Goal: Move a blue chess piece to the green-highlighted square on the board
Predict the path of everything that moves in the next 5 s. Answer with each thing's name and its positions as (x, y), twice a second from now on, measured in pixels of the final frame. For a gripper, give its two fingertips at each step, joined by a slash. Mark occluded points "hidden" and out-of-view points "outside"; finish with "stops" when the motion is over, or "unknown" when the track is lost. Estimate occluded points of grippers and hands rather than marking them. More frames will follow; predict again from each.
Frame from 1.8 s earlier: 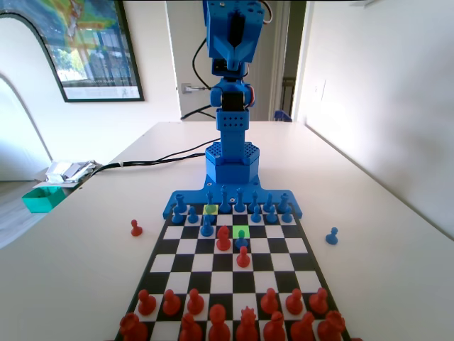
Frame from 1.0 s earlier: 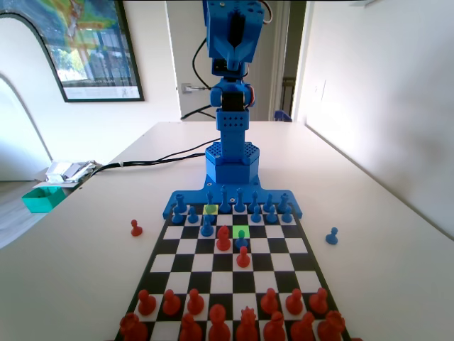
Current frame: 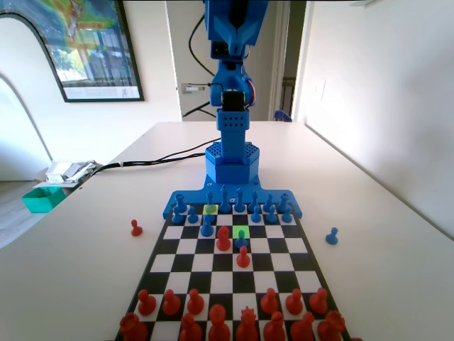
gripper: (230, 73)/(230, 73) (197, 131)/(198, 131) (184, 167)/(189, 166) (196, 188)/(201, 186) (206, 204)/(210, 202) (207, 206)/(212, 203) (207, 207)/(212, 204) (208, 209)/(212, 206) (209, 211)/(213, 208) stops

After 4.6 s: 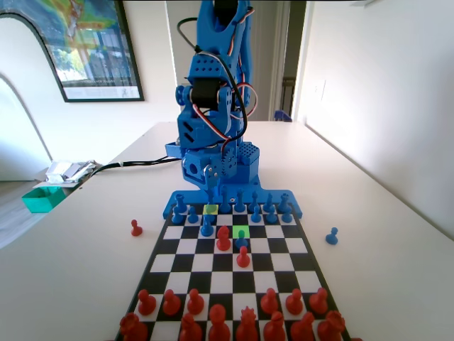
blue chess bishop: (211, 203) (210, 201) (210, 200) (215, 201) (223, 205) (231, 209) (239, 212) (245, 216) (244, 223) (242, 225) (241, 226)
gripper: (210, 212)/(214, 209) (209, 213)/(212, 211) (209, 213)/(210, 212) (205, 205)/(207, 204) (215, 195)/(217, 194) (233, 216)/(236, 216) (236, 224)/(238, 223) (242, 227)/(245, 226) (241, 234)/(244, 233) (238, 232)/(240, 232) (238, 234)/(243, 233)

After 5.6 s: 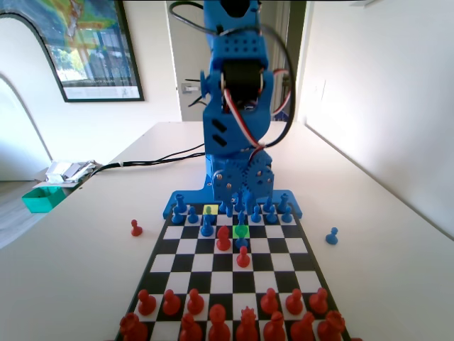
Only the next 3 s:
gripper: (235, 230)/(244, 229) (233, 193)/(233, 193) (226, 117)/(226, 117) (225, 97)/(225, 97) (227, 86)/(227, 86) stops

